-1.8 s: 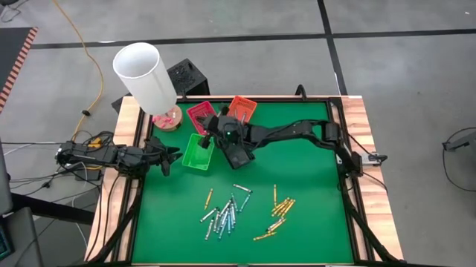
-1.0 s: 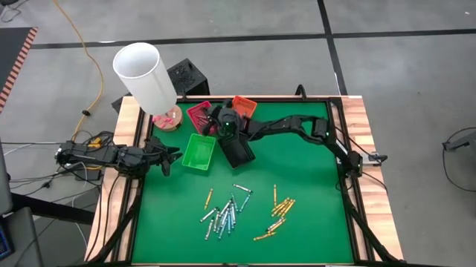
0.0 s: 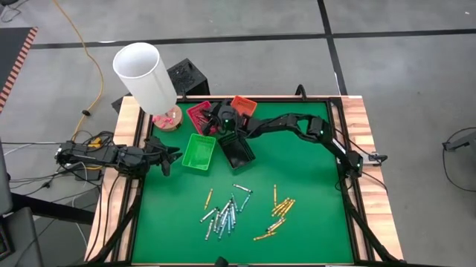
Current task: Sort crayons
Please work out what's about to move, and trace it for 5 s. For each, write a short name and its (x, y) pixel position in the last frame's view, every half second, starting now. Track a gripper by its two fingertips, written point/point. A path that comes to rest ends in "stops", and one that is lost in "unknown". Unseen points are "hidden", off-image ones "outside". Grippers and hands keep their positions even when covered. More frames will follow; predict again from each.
robot's right gripper: (201, 111)/(201, 111) (204, 113)/(204, 113) (204, 113)/(206, 111) (202, 109)/(205, 106) (239, 130)/(241, 127) (276, 180)/(280, 176) (277, 200)/(281, 198) (274, 193)/(278, 191) stops

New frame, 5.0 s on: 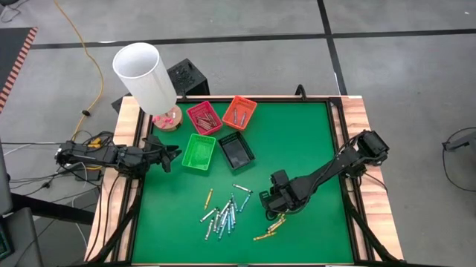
robot's right gripper: (274, 191)/(278, 190) (272, 197)/(276, 196) (273, 197)/(274, 196) (271, 195)/(271, 195) (271, 195)/(271, 195) (264, 192)/(265, 192) (249, 176)/(249, 176) (231, 159)/(231, 159) (232, 149)/(232, 149) (230, 150)/(230, 150) (233, 144)/(233, 144)

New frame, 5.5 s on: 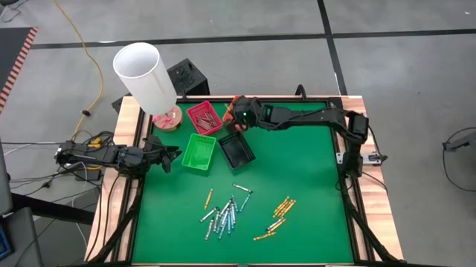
yellow crayon: (230, 112) (237, 103) (209, 122) (197, 143) (198, 146) (202, 148) hidden (202, 151) stops
robot's right gripper: (230, 111)/(230, 111) (236, 104)/(236, 104) (209, 125)/(209, 125) (194, 147)/(194, 147) (197, 147)/(197, 147) (197, 144)/(199, 142) (191, 162)/(191, 157) (198, 196)/(196, 191) (206, 202)/(203, 198) stops

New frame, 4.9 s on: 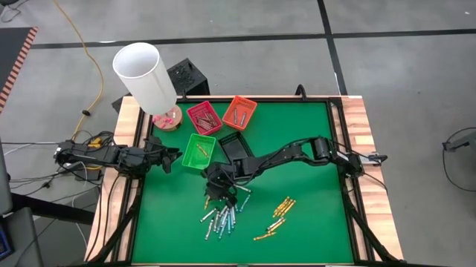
yellow crayon: (208, 199) (208, 199) (208, 199) (208, 199) (208, 199) (208, 199) (208, 199) (208, 199) (203, 194) (197, 186) (196, 171)
robot's right gripper: (208, 201)/(205, 197) (208, 200)/(205, 196) (208, 200)/(205, 196) (205, 205)/(201, 201) (207, 203)/(204, 199) (208, 202)/(204, 199) (209, 203)/(205, 199) (211, 203)/(208, 200) (205, 199)/(205, 199) (198, 193)/(197, 193) (197, 153)/(197, 153)

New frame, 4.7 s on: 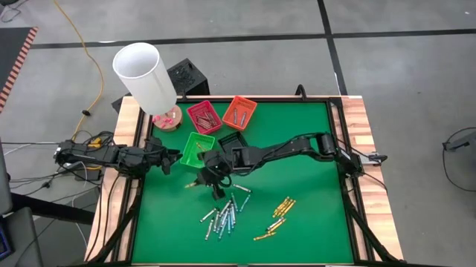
yellow crayon: (195, 183) (196, 163) (197, 142) (199, 151) (199, 151) (200, 153) stops
robot's right gripper: (195, 183)/(195, 183) (198, 141)/(198, 141) (197, 144)/(198, 144) (201, 149)/(201, 149) (201, 150)/(201, 149) (201, 150)/(202, 148) (196, 147)/(198, 144) (223, 151)/(223, 147) (269, 195)/(270, 191) (269, 230)/(269, 226) (272, 237)/(271, 233)

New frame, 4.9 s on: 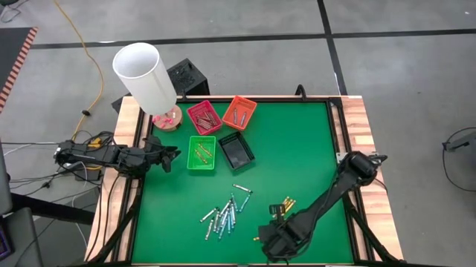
yellow crayon: (264, 236) hidden (257, 225) (249, 224) (242, 222) hidden hidden hidden hidden hidden hidden
robot's right gripper: (273, 235)/(272, 231) (265, 243)/(264, 239) (264, 244)/(263, 240) (263, 242)/(262, 238) (257, 232)/(255, 229) (247, 217)/(245, 214) (242, 220)/(239, 218) (240, 222)/(237, 220) (242, 222)/(239, 220) (244, 220)/(241, 218) (243, 218)/(243, 218)

